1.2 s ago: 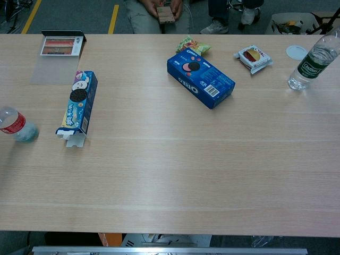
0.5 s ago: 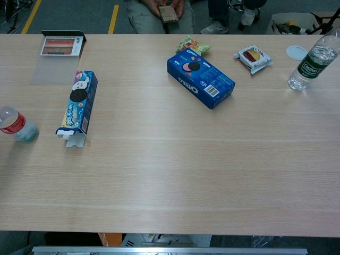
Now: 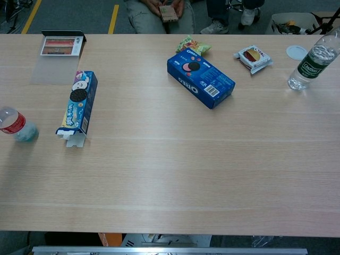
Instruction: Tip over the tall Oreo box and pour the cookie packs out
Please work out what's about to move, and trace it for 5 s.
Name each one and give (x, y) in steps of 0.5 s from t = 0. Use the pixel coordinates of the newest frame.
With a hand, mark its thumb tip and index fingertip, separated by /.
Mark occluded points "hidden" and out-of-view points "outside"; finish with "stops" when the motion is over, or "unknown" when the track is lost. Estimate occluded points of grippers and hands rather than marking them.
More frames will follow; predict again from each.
tall light blue Oreo box: (79, 105) (79, 105) (79, 105) (79, 105) (79, 105) (79, 105) (84, 106) (91, 104) stops
five-fingered robot hand: outside (30, 158)/(50, 114) (62, 161)/(83, 119) (74, 148)/(93, 107) (62, 139)/(80, 100) (53, 142)/(71, 104) (60, 152)/(80, 115) (86, 158)/(109, 120) (86, 131)/(110, 94) (82, 114)/(108, 82) (80, 108)/(103, 84)

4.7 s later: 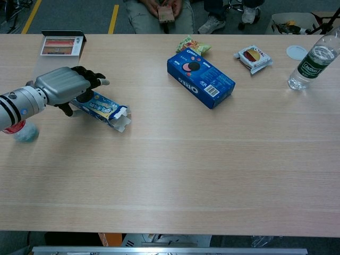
tall light blue Oreo box: (92, 103) (92, 103) (90, 105) (91, 105) (92, 92) (107, 91) (100, 81) (84, 68) (75, 86) (76, 101) (77, 104)
dark blue cookie pack: hidden hidden hidden hidden hidden hidden (146, 138) (163, 144) (167, 146) stops
dark blue cookie pack: hidden hidden hidden hidden hidden hidden (135, 117) (142, 119) (142, 121) stops
five-fingered robot hand: (82, 112)/(109, 83) (78, 106)/(99, 85) (77, 107)/(93, 92) (76, 107)/(92, 92) (80, 95)/(95, 78) (93, 92)/(110, 76) (89, 86)/(106, 71) (74, 74)/(90, 56) (63, 89)/(77, 71) (61, 96)/(81, 66) (50, 89)/(65, 47)

